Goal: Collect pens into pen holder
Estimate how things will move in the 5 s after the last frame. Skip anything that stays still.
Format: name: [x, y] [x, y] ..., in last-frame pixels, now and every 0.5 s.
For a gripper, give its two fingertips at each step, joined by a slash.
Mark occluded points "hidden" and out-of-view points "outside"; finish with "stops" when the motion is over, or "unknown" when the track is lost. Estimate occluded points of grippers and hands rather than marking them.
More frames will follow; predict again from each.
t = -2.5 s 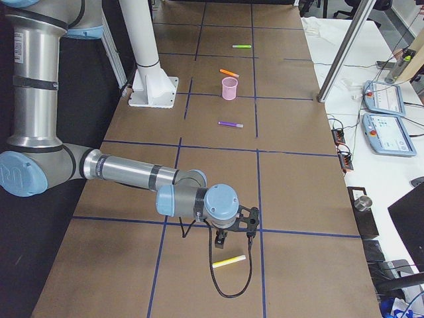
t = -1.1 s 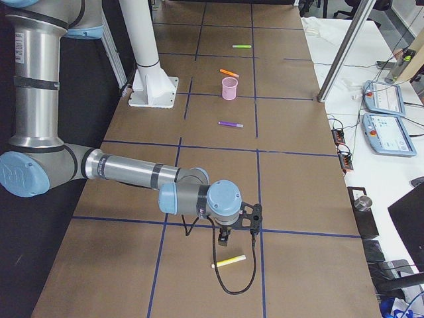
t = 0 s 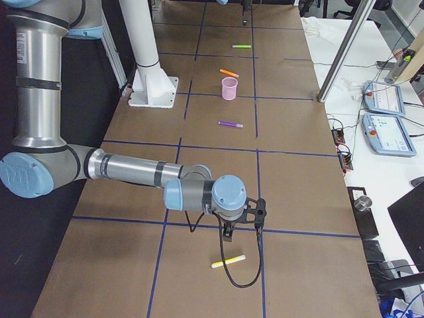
green marker pen: [242, 46] [242, 46] [242, 46] [242, 46] [242, 46] [242, 46] [243, 46] [245, 44] [248, 44] [247, 48] [237, 55]
robot's left gripper: [243, 20]/[243, 26] [249, 40]/[249, 46] [250, 43]/[250, 49] [248, 42]/[249, 49] [247, 44]/[247, 51] [246, 46]/[247, 51] [246, 47]/[247, 50] [248, 47]/[248, 49] [254, 43]/[254, 44] [256, 48]/[255, 49] [245, 55]/[244, 55]
robot's right gripper: [233, 209]/[229, 233] [233, 209]/[230, 234] [233, 210]/[229, 234] [233, 211]/[229, 235] [233, 211]/[229, 235] [233, 210]/[229, 234] [233, 208]/[229, 233] [233, 208]/[229, 232] [234, 206]/[230, 231] [234, 204]/[231, 229] [235, 200]/[232, 224]

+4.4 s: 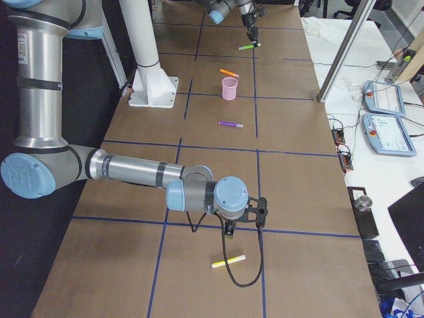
green marker pen: [249, 46] [239, 54] [232, 61] [236, 64] [239, 68] [239, 73] [235, 81] [231, 88] stops
robot's left gripper: [256, 47]/[255, 48] [248, 53]/[247, 54] [237, 58]/[235, 58] [240, 58]/[238, 58] [247, 64]/[245, 65] [244, 69]/[242, 69] [240, 70]/[232, 70] [247, 56]/[236, 56] [262, 43]/[254, 45] [271, 28]/[266, 29] [268, 12]/[265, 12]
robot's right gripper: [234, 205]/[231, 230] [235, 200]/[232, 225] [236, 199]/[233, 223] [236, 198]/[234, 222] [237, 198]/[234, 222] [237, 198]/[234, 222] [237, 198]/[234, 222] [243, 197]/[241, 222] [240, 211]/[241, 236] [232, 236]/[235, 261] [228, 243]/[233, 267]

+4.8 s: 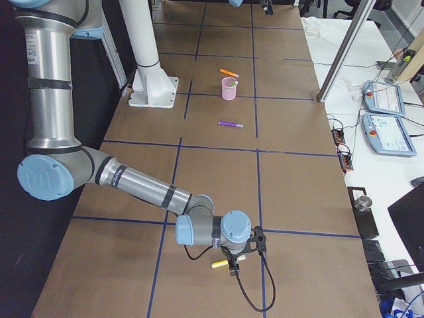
yellow marker pen: [229, 261] [229, 261] [229, 261] [229, 261] [229, 261] [229, 261] [229, 260] [230, 258] [240, 237] [257, 201] [257, 162]
robot's left gripper: [271, 17]/[267, 17] [265, 11]/[261, 12] [263, 12]/[259, 14] [263, 12]/[259, 14] [263, 12]/[259, 14] [263, 12]/[259, 14] [263, 11]/[259, 13] [263, 11]/[259, 13] [263, 12]/[259, 14] [259, 27]/[254, 29] [258, 40]/[254, 44]
robot's right gripper: [229, 242]/[233, 267] [231, 243]/[236, 266] [233, 246]/[239, 269] [234, 247]/[240, 270] [235, 245]/[240, 268] [237, 247]/[242, 270] [238, 252]/[241, 266] [240, 255]/[241, 259] [248, 239]/[250, 243] [271, 199]/[272, 203] [278, 149]/[279, 153]

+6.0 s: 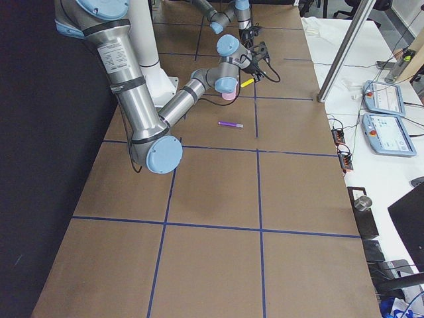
yellow marker pen: [250, 81] [243, 78] [235, 75] [232, 82] [230, 89] [230, 89] hidden hidden hidden hidden hidden
robot's left gripper: [250, 55]/[245, 60] [250, 55]/[244, 61] [250, 55]/[244, 61] [250, 55]/[244, 60] [249, 57]/[244, 62] [243, 64]/[237, 70] [236, 70]/[229, 76] [235, 73]/[229, 79] [235, 73]/[229, 79] [234, 75]/[231, 79] [233, 76]/[232, 78]
robot's right gripper: [261, 74]/[262, 77] [244, 66]/[245, 69] [242, 67]/[243, 69] [241, 70]/[242, 73] [238, 61]/[242, 73] [240, 69]/[244, 81] [240, 82]/[240, 95] [240, 88]/[240, 100] stops

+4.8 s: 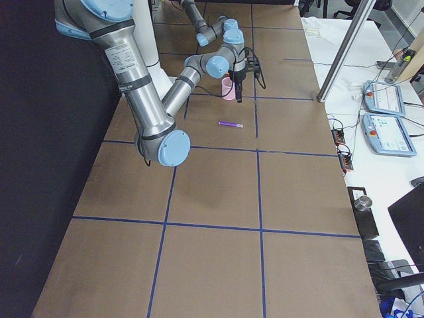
robot's left gripper: [234, 75]/[231, 78] [233, 76]/[232, 77] [237, 69]/[236, 70] [244, 55]/[242, 56] [246, 62]/[244, 62] [244, 65]/[242, 65] [242, 70]/[240, 70] [241, 73]/[236, 73] [245, 68]/[235, 69] [248, 54]/[240, 57] [252, 40]/[245, 43]
robot's right gripper: [240, 89]/[240, 102] [239, 91]/[239, 103] [240, 93]/[240, 106] [241, 99]/[240, 112] [241, 100]/[239, 113] [241, 100]/[239, 114] [241, 101]/[239, 114] [241, 101]/[239, 115] [241, 103]/[239, 116] [239, 107]/[237, 119] [234, 113]/[232, 125]

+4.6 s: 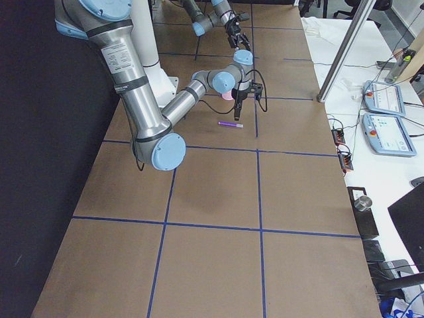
purple marker pen: [231, 124] [231, 124] [231, 124] [231, 124] [231, 124] [231, 124] [237, 106] [244, 82] [247, 64] [237, 66] [235, 70]
robot's left gripper: [249, 52]/[241, 55] [252, 37]/[246, 40] [252, 31]/[246, 34] [252, 32]/[247, 34] [252, 32]/[247, 34] [252, 32]/[247, 35] stops
robot's right gripper: [238, 108]/[236, 120] [233, 114]/[232, 126] [232, 121]/[231, 132] [234, 121]/[233, 132] [235, 124]/[234, 130] [235, 124]/[235, 127] [240, 115]/[240, 117] [252, 82]/[252, 85] [251, 59]/[251, 62] [239, 64]/[240, 66] [238, 67]/[239, 69]

